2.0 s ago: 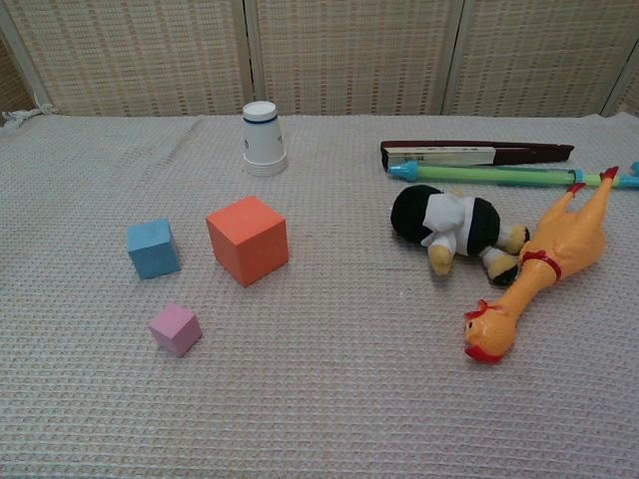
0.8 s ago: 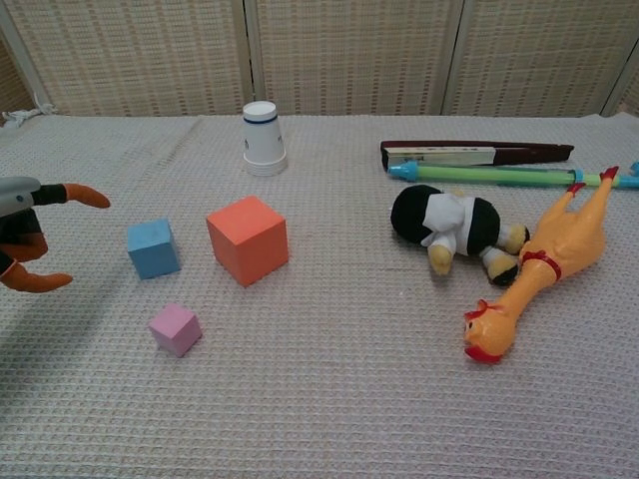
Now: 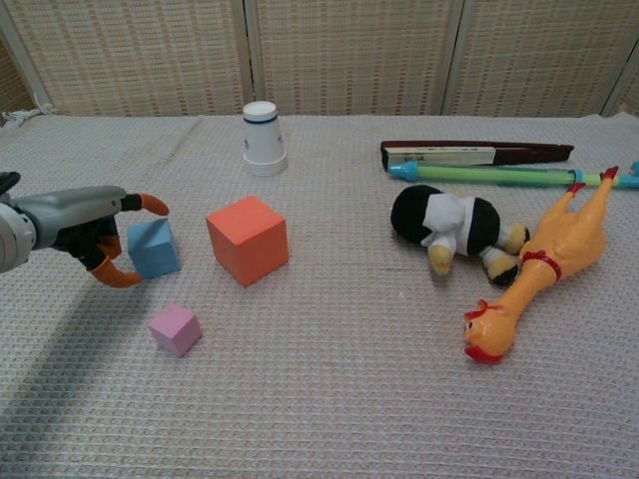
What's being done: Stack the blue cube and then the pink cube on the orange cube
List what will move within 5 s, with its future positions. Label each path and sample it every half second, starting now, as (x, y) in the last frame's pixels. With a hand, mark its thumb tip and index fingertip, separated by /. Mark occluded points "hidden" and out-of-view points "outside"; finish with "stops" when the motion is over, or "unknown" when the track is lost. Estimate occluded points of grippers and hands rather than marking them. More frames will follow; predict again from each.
blue cube: (154, 249) (154, 249) (151, 244) (121, 210) (154, 188) (217, 187) (241, 196) stops
five-fingered robot hand: (141, 277)/(167, 213) (141, 264)/(158, 218) (140, 256)/(151, 219) (109, 225)/(122, 181) (141, 203)/(154, 157) (205, 200)/(217, 157) (232, 208)/(242, 167) (233, 211)/(241, 169) (232, 212)/(240, 171) (235, 211)/(243, 171) (234, 206)/(243, 168)

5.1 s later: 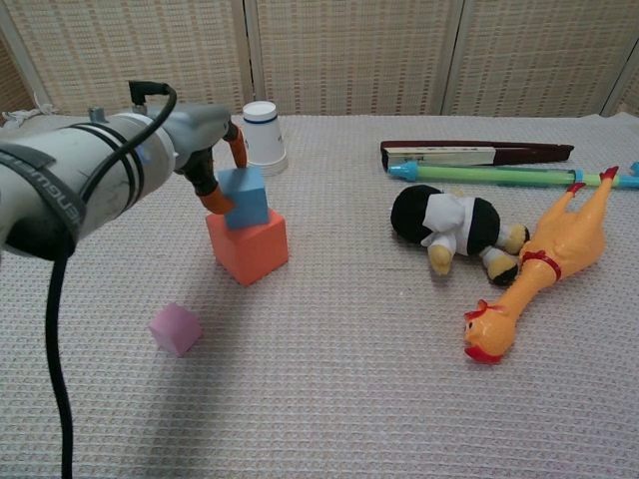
pink cube: (176, 329) (176, 329) (176, 329) (176, 329) (176, 329) (176, 330) (175, 323) (162, 272) (138, 188) (200, 155) (233, 156)
five-fingered robot hand: (234, 206)/(243, 168) (232, 205)/(243, 167) (233, 212)/(252, 159) (199, 270)/(235, 201) (157, 348)/(204, 279) (158, 358)/(196, 306) (169, 338)/(186, 306) (156, 287)/(173, 252) (131, 199)/(150, 168) (196, 163)/(212, 134) (230, 163)/(245, 135)

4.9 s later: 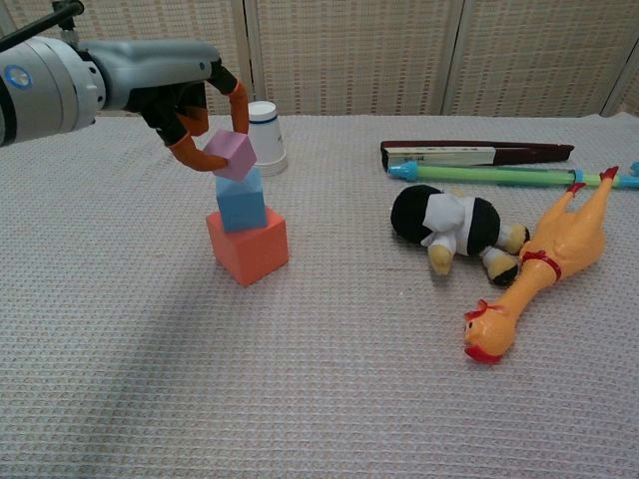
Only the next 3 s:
pink cube: (230, 155) (245, 160) (244, 162) stops
five-fingered robot hand: (227, 162)/(242, 134) (244, 167)/(257, 140) (245, 169)/(257, 143) (240, 170)/(255, 145) (237, 172)/(261, 140) (224, 168)/(257, 124) outside

